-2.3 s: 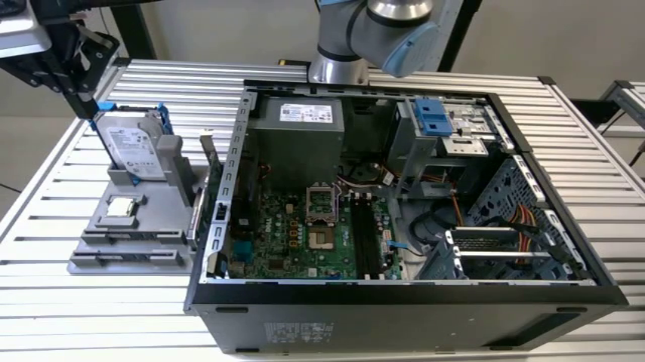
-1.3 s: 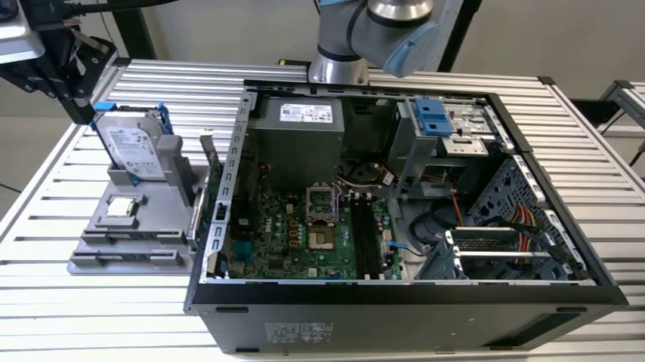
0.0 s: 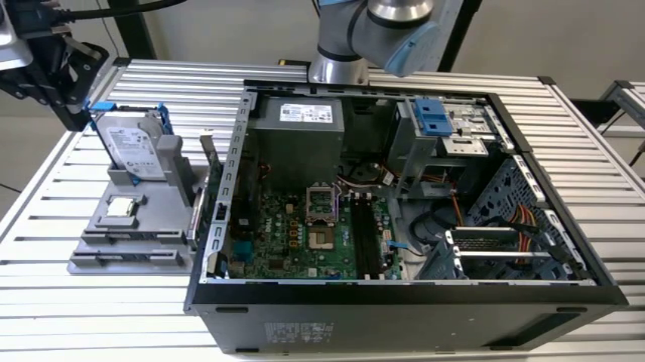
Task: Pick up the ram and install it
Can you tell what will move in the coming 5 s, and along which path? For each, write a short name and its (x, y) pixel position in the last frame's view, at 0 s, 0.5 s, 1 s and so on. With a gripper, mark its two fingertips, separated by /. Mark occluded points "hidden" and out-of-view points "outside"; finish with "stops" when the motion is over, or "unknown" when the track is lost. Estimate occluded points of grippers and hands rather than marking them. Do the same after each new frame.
gripper: (79, 125)/(79, 125) (76, 127)/(76, 127) (73, 130)/(73, 130) (70, 135)/(70, 135) (67, 139)/(67, 139) (64, 145)/(64, 145) (61, 150)/(61, 150) (58, 154)/(58, 154) (55, 158)/(55, 158) stops

